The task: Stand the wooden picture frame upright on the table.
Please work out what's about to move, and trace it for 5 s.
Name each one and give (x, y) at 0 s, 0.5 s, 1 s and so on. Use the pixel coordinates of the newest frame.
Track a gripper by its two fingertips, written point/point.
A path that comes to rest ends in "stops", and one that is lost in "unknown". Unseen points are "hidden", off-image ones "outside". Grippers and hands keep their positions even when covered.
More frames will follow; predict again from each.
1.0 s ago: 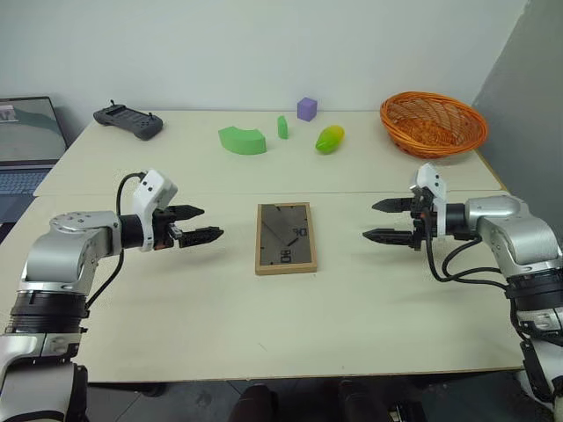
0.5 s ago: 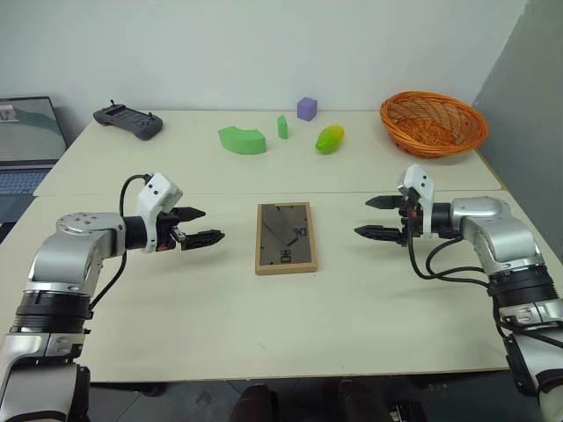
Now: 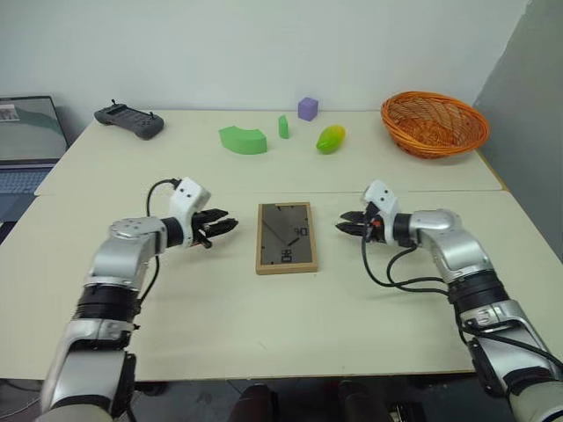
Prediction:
wooden picture frame: (286, 238) (286, 238) (284, 239) (284, 241) (286, 245) (288, 248) (277, 249) (266, 249) (256, 237) (258, 226) (262, 214)
left gripper: (229, 213)/(238, 222) (251, 218)/(255, 218) (253, 239)/(255, 236) (252, 254)/(254, 251) (243, 249)/(247, 247) (238, 254)/(245, 251) (249, 261)/(255, 257) (260, 269)/(266, 263) (259, 263)/(264, 259) (260, 255)/(265, 252) (263, 247)/(269, 243)
right gripper: (340, 216)/(335, 226) (318, 235)/(317, 235) (316, 245)/(315, 243) (317, 249)/(315, 246) (329, 241)/(326, 238) (333, 236)/(331, 234) (320, 241)/(318, 239) (307, 247)/(304, 244) (304, 251)/(302, 250) (290, 227)/(281, 239) (272, 198)/(254, 227)

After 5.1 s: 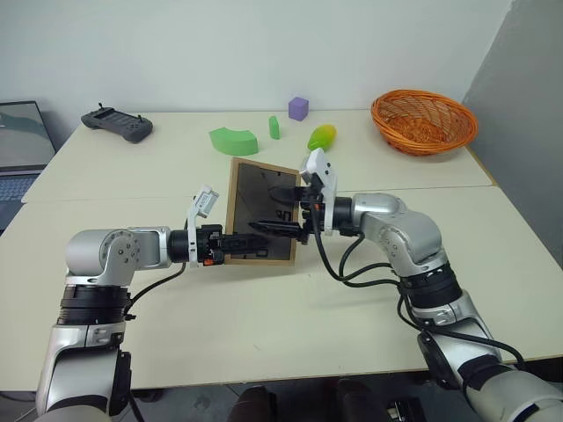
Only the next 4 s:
wooden picture frame: (263, 212) (266, 211) (261, 211) (269, 219) (278, 223) (286, 217) (290, 167) (285, 207) (289, 211)
left gripper: (264, 245)/(269, 242) (267, 245)/(273, 242) (265, 244)/(270, 240) (264, 247)/(269, 243) (262, 246)/(267, 240) (253, 237)/(261, 235) (215, 196)/(240, 222) (222, 205)/(247, 229) (227, 203)/(251, 228)
right gripper: (268, 192)/(248, 224) (286, 200)/(270, 233) (352, 187)/(344, 229) (331, 195)/(329, 224) (315, 198)/(315, 217) (301, 201)/(303, 210) (298, 198)/(295, 201) (296, 228)/(292, 231) (312, 235)/(304, 253)

